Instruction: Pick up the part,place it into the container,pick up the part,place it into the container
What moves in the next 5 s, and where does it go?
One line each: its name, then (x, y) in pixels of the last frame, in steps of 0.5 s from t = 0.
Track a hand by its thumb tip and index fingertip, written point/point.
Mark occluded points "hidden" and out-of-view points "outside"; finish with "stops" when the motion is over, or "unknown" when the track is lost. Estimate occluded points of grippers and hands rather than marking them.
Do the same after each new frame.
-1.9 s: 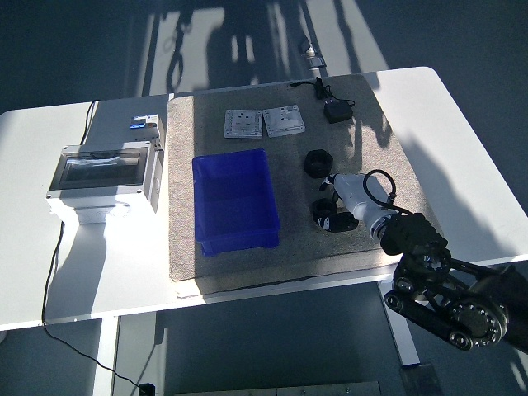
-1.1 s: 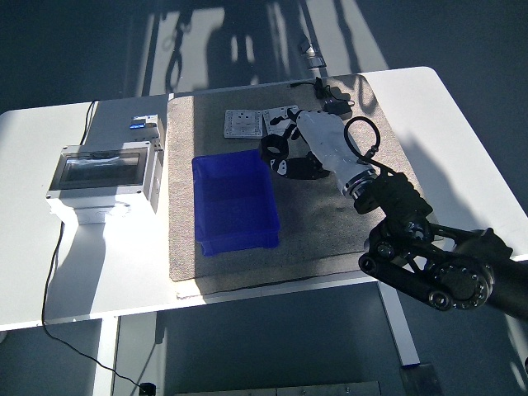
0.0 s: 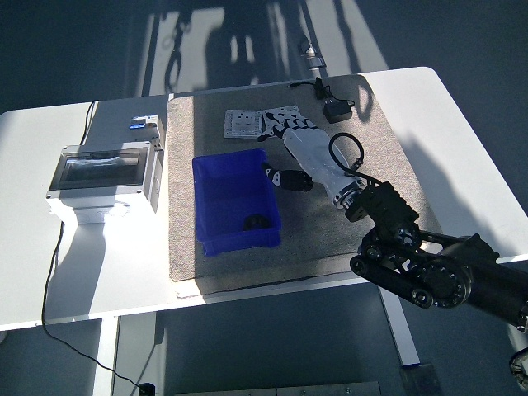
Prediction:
large black hex nut: hidden (318, 163) (318, 165) (320, 168) (321, 169) (315, 172) (311, 176) (310, 168) stops
white and black robot hand: (263, 164)/(258, 139) (316, 176)/(327, 148) (308, 192)/(318, 163) (306, 200)/(319, 171) (309, 200)/(324, 172) (314, 197)/(319, 171) (320, 196)/(317, 173) (325, 186)/(318, 165) (326, 171)/(318, 146) (319, 178)/(312, 155) (316, 183)/(313, 156)

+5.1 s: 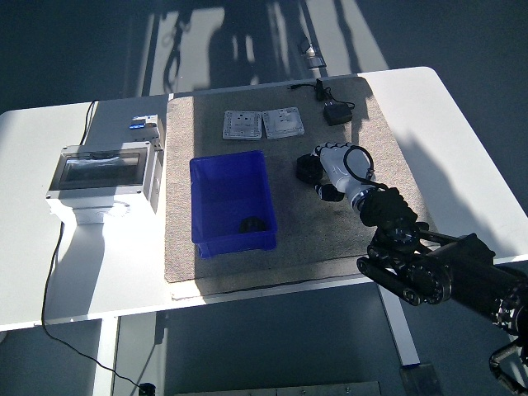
large black hex nut: (310, 168) (310, 168) (310, 168) (314, 169) (314, 169) (314, 182) (317, 208) (314, 228) (311, 229) (314, 200) (314, 195)
white and black robot hand: (316, 184)/(313, 156) (317, 190)/(315, 164) (325, 186)/(320, 162) (328, 187)/(321, 166) (328, 189)/(326, 162) (332, 178)/(330, 150) (339, 171)/(347, 140) (345, 185)/(363, 152) (353, 200)/(370, 173) (358, 194)/(375, 177) (402, 141)/(394, 148)
human hand: outside (0, 128)/(6, 123) (265, 156)/(278, 145) (303, 178)/(323, 158) (302, 179)/(321, 157) (299, 188)/(326, 173) (299, 210)/(332, 203) (296, 231)/(329, 222) (292, 233)/(325, 223) (296, 206)/(328, 193) outside

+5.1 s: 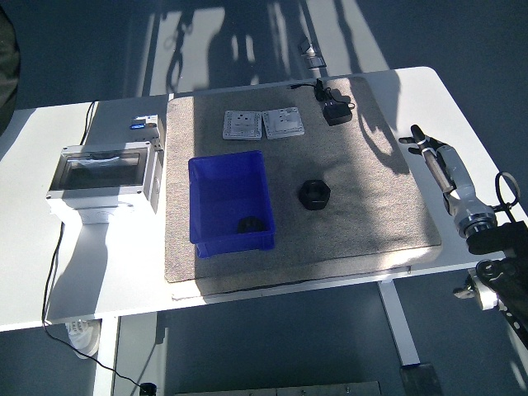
large black hex nut: (314, 195) (314, 195) (314, 195) (314, 195) (314, 195) (314, 195) (315, 194) (316, 190) (317, 187) (312, 183) (300, 185)
white and black robot hand: (413, 128)/(399, 140) (376, 111)/(374, 111) (312, 172)/(317, 139) (304, 198)/(308, 159) (307, 209)/(312, 174) (304, 213)/(310, 177) (313, 210)/(312, 180) (314, 204)/(311, 172) (315, 200)/(312, 169) (313, 189)/(307, 158) (314, 174)/(304, 152)

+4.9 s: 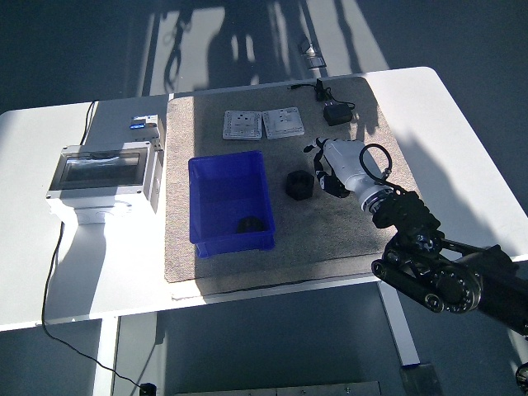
large black hex nut: (300, 185) (300, 185) (300, 185) (300, 185) (305, 181) (308, 180) (307, 180) (306, 181) (304, 182) (301, 179) (310, 174)
white and black robot hand: (318, 172)/(304, 151) (298, 184)/(303, 157) (282, 197)/(298, 167) (284, 202)/(298, 172) (301, 195)/(305, 167) (309, 194)/(310, 166) (308, 197)/(309, 168) (304, 198)/(309, 171) (306, 199)/(310, 173) (308, 194)/(308, 171) (316, 189)/(318, 166)

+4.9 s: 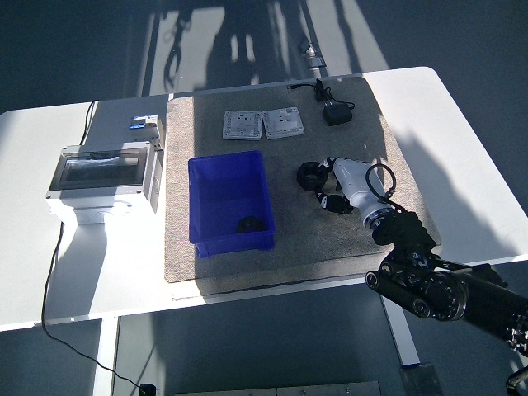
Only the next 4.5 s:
large black hex nut: (312, 177) (303, 165) (233, 163) (246, 180) (252, 187) stops
white and black robot hand: (318, 191)/(319, 167) (307, 182)/(314, 160) (247, 183)/(244, 150) (248, 204)/(239, 170) (265, 195)/(259, 163) (346, 154)/(349, 130) (474, 95)/(445, 96) (506, 87)/(476, 88) (519, 91)/(496, 88) (490, 87)/(469, 106)

